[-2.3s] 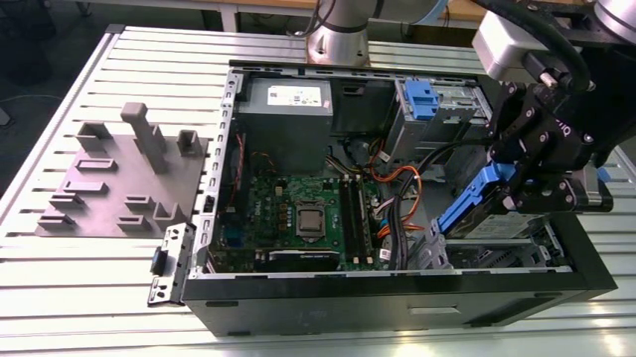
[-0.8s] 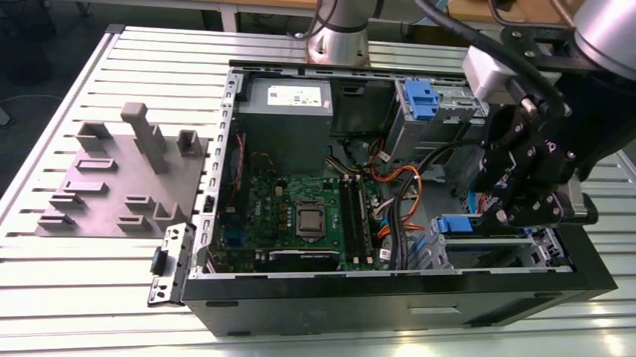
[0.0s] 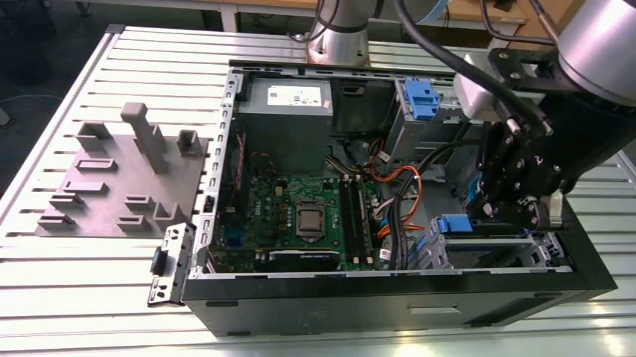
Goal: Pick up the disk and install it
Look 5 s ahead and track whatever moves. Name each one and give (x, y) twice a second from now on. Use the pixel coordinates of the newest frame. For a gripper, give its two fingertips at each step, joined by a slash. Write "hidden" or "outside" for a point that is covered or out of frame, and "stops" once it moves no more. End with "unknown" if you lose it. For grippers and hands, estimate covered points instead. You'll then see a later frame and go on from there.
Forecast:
gripper: (477, 210)/(479, 215) (474, 216)/(475, 216) (473, 217)/(473, 218) (473, 218)/(473, 218) (473, 218)/(473, 218) (477, 218)/(477, 218) (478, 218)/(478, 218) (489, 218)/(489, 218) (503, 218)/(503, 218) (514, 218)/(514, 218) (526, 218)/(526, 218)

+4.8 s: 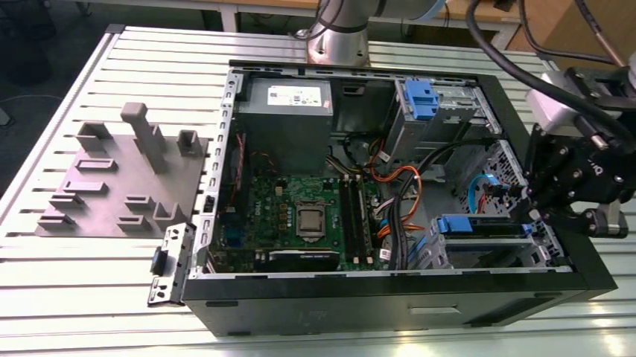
gripper: (522, 218)/(523, 218) (528, 216)/(528, 217) (529, 209)/(529, 210) (525, 198)/(526, 199) (524, 191)/(524, 191) (522, 187)/(523, 187) (522, 186)/(522, 187) (521, 183)/(524, 190) (518, 178)/(524, 192) (514, 176)/(522, 195) (511, 180)/(520, 199)

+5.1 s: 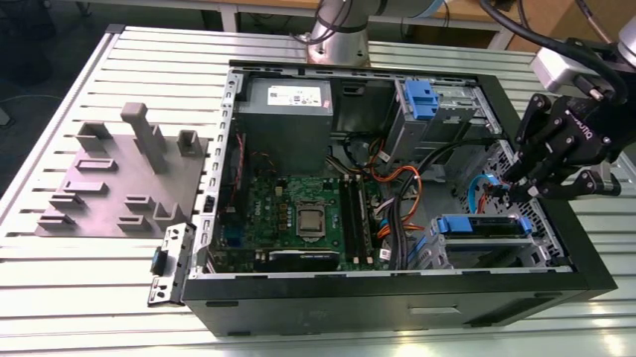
gripper: (511, 181)/(519, 199) (512, 185)/(517, 196) (513, 188)/(515, 193) (513, 188)/(515, 192) (513, 188)/(515, 192) (512, 185)/(516, 195) (511, 184)/(515, 194) (512, 185)/(513, 190) stops

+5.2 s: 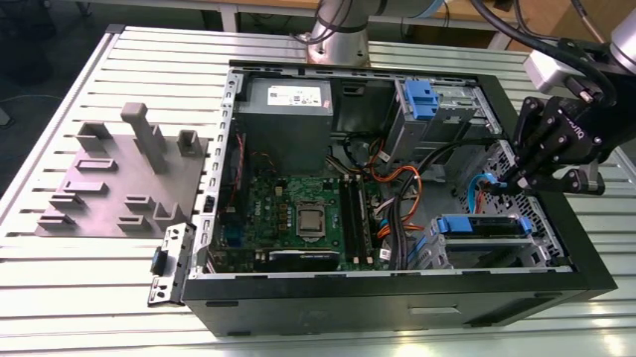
gripper: (508, 185)/(509, 189) (508, 188)/(510, 192) (509, 193)/(511, 198) (510, 196)/(512, 200) (508, 196)/(510, 201) (509, 198)/(511, 203) (508, 201)/(510, 205) (506, 204)/(508, 209) (508, 209)/(510, 214) stops

